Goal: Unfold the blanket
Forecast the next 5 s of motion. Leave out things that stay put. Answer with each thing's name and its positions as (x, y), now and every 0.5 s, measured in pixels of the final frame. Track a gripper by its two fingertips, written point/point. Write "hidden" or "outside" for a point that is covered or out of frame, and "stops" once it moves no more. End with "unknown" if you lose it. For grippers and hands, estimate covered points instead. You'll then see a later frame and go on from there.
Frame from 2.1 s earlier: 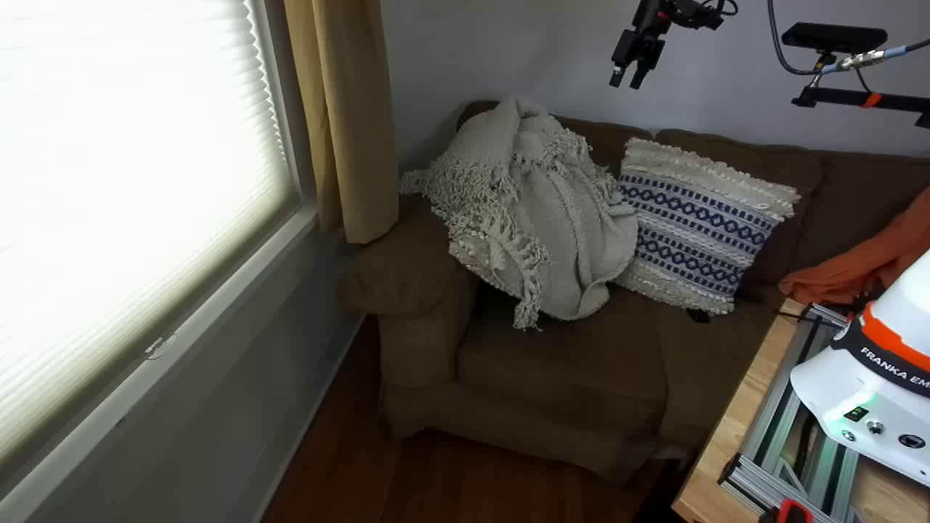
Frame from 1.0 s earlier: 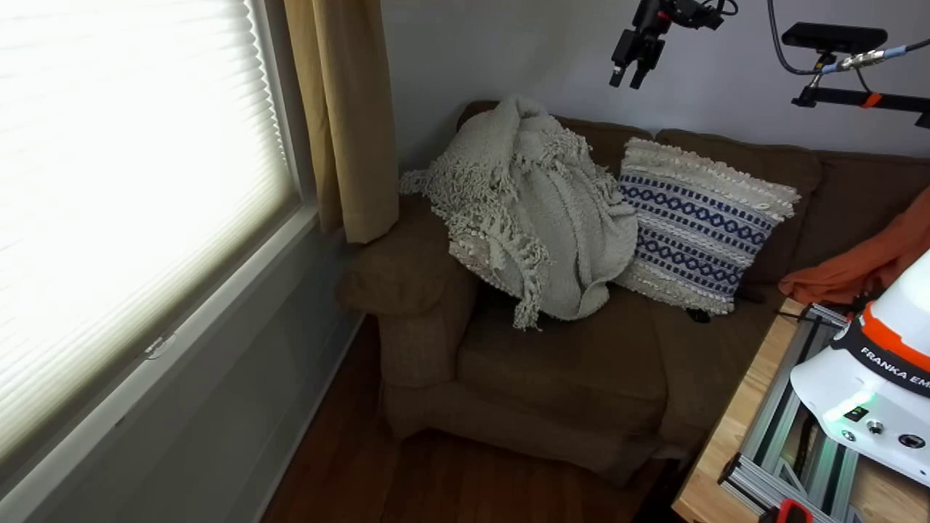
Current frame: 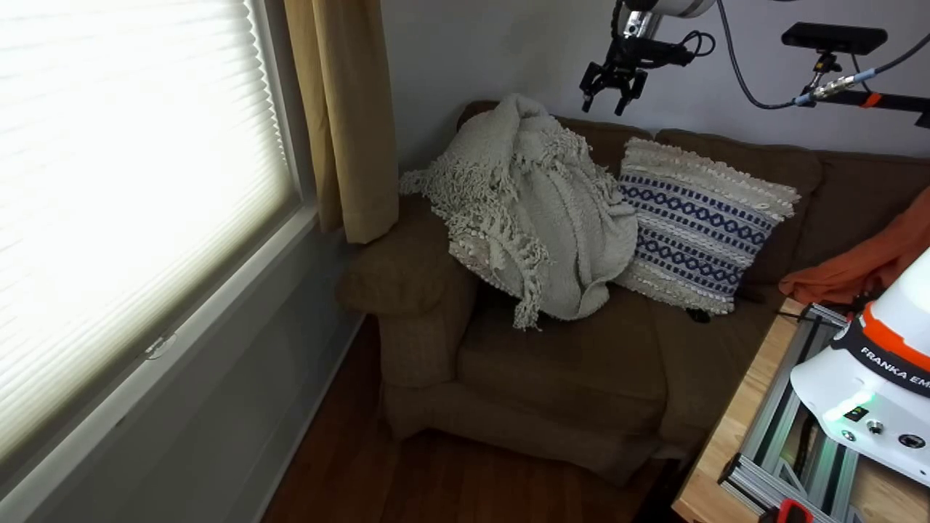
cream fringed blanket: (533, 208) (533, 208) (533, 208) (533, 208) (533, 208) (533, 208) (534, 207) (536, 202) (541, 194) (547, 186) (557, 181)
gripper: (617, 115)/(587, 113) (604, 144)/(572, 137) (583, 153)/(553, 143) (576, 159)/(548, 149) (570, 160)/(555, 155) (576, 156)/(575, 156) (601, 155)/(600, 155) (614, 124)/(613, 124) (621, 75)/(621, 75) (632, 20)/(631, 20) outside

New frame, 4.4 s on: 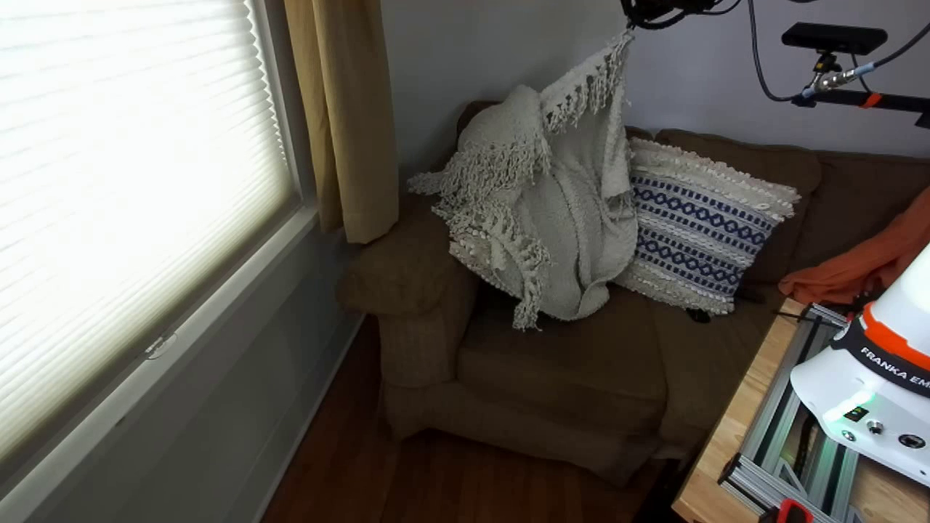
cream fringed blanket: (545, 187) (555, 182) (564, 176) (567, 180) (565, 189) (557, 201) stops
gripper: (629, 31)/(628, 31) outside outside outside (701, 16)/(700, 15) (695, 29)/(679, 26) (647, 43)/(616, 35) (611, 87)/(579, 82) (596, 129)/(566, 128) (598, 147)/(568, 147) (587, 157)/(561, 157)

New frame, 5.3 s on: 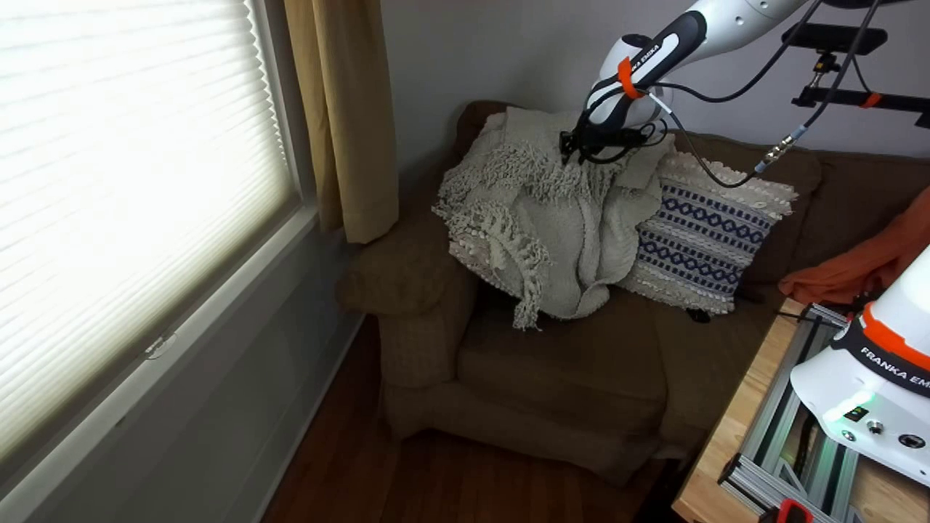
cream fringed blanket: (555, 203) (555, 203) (554, 198) (552, 192) (552, 192) (549, 184) (546, 183) (548, 191) stops
gripper: (579, 163)/(563, 164) (572, 165)/(571, 165) (575, 106)/(574, 106) (565, 37)/(564, 37) (562, 39)/(561, 38) (518, 11)/(517, 11) outside (521, 0)/outside (504, 33)/(504, 32) (491, 48)/(487, 38) (509, 43)/(489, 21)

